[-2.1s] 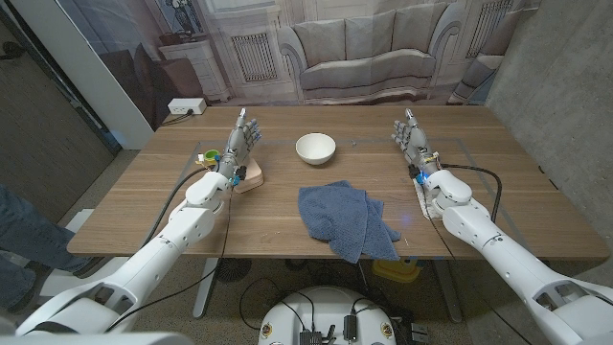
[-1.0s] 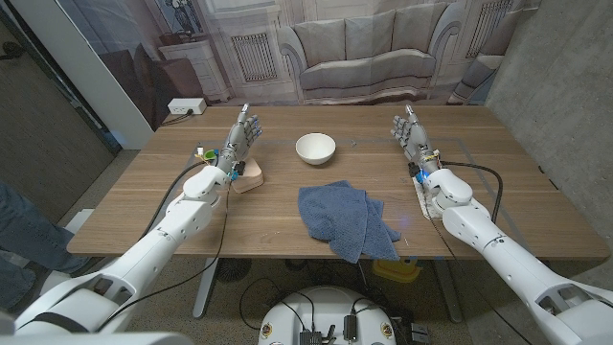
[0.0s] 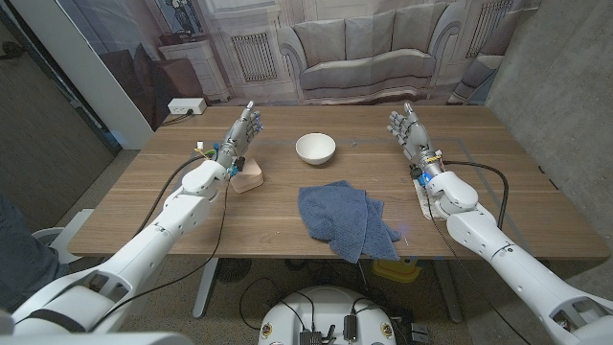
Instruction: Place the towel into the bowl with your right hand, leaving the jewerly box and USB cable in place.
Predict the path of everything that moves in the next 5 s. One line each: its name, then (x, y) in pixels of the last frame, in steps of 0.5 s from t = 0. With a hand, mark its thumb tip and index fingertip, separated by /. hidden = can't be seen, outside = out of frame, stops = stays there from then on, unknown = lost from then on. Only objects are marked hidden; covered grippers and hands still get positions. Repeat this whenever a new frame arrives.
left robot hand: (251, 102)/(259, 113) (253, 97)/(261, 108) (255, 96)/(263, 106) (257, 97)/(265, 106) (259, 97)/(267, 107) stops
right robot hand: (407, 103)/(393, 113) (405, 102)/(390, 112) (404, 103)/(388, 112) (404, 106)/(387, 113) (402, 108)/(386, 114) (399, 110)/(382, 115) (396, 113)/(378, 117) (393, 116)/(374, 118) (388, 118)/(369, 119) (384, 122)/(365, 121) (379, 126)/(363, 123)

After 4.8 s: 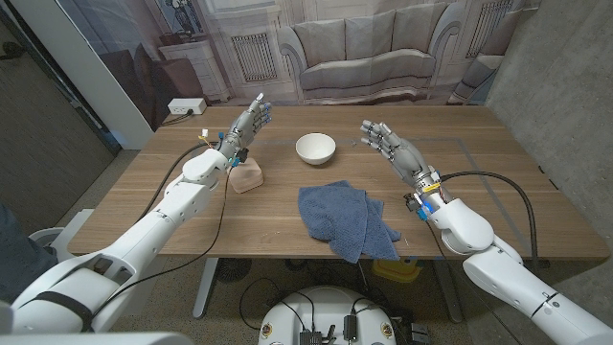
right robot hand: (381, 125)/(364, 122) (376, 129)/(362, 126) (370, 136)/(360, 131) (363, 145)/(358, 136) (361, 151)/(357, 142) (360, 158)/(356, 147) (358, 165)/(355, 152) (357, 171)/(354, 157) (354, 177)/(353, 160) (353, 183)/(353, 164) (354, 190)/(355, 168)

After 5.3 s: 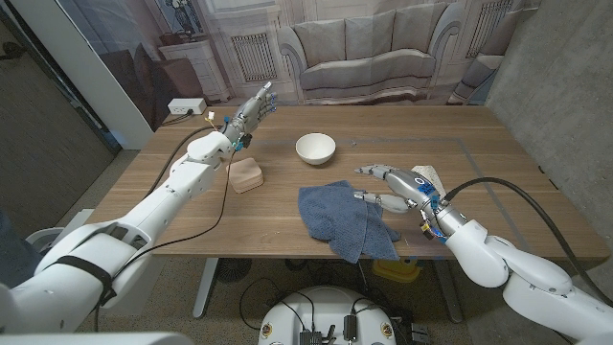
right robot hand: (354, 195)/(355, 171) (354, 196)/(357, 172) (348, 203)/(352, 177) (341, 210)/(346, 182) (339, 212)/(343, 183) (336, 218)/(340, 183) (332, 222)/(336, 186) (328, 225)/(333, 188) (327, 228)/(331, 191) stops

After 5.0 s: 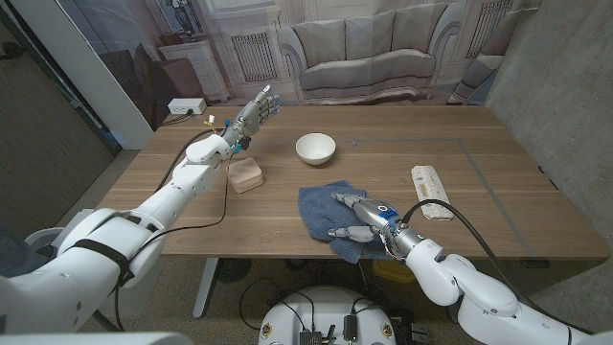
blue towel: (346, 219) (348, 220) (349, 220) (349, 220) (350, 219) (350, 218) (352, 216) (353, 214) (355, 212) (356, 206) (358, 197)
right robot hand: (329, 232)/(332, 195) (331, 237)/(337, 200) (334, 239)/(338, 203) (336, 237)/(339, 204) (339, 235)/(341, 204) (342, 231)/(344, 204) (345, 228)/(346, 203) (347, 225)/(348, 201) (350, 222)/(350, 198) (353, 215)/(351, 192) (355, 207)/(353, 183)

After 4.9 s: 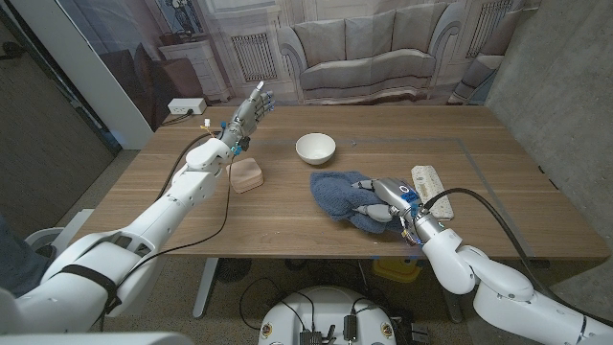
blue towel: (357, 199) (361, 190) (365, 181) (369, 172) (370, 164) (371, 156) (369, 151) (368, 149) (366, 147) (363, 144) (359, 140)
right robot hand: (354, 209)/(351, 185) (358, 199)/(357, 175) (363, 190)/(362, 165) (366, 180)/(367, 155) (368, 172)/(368, 147) (370, 164)/(370, 138) (368, 159)/(368, 133) (367, 155)/(367, 130) (366, 153)/(365, 128) (363, 149)/(362, 126) (359, 146)/(357, 122)

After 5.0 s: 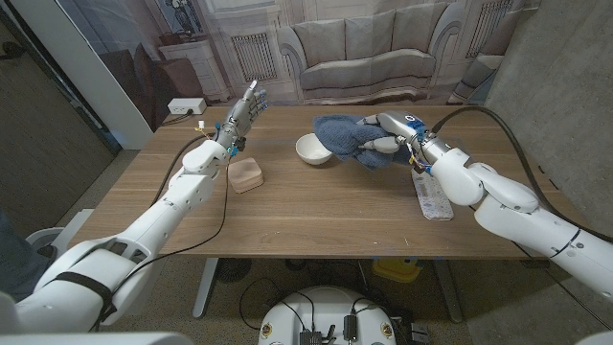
blue towel: (359, 140) (352, 136) (344, 134) (334, 131) (325, 130) (319, 130) (316, 129) (312, 127) (310, 127) (312, 129) (314, 131)
right robot hand: (359, 146)/(357, 122) (353, 142)/(351, 119) (345, 139)/(341, 116) (335, 137)/(331, 114) (327, 136)/(322, 114) (322, 135)/(316, 114) (318, 134)/(312, 113) (313, 132)/(307, 112) stops

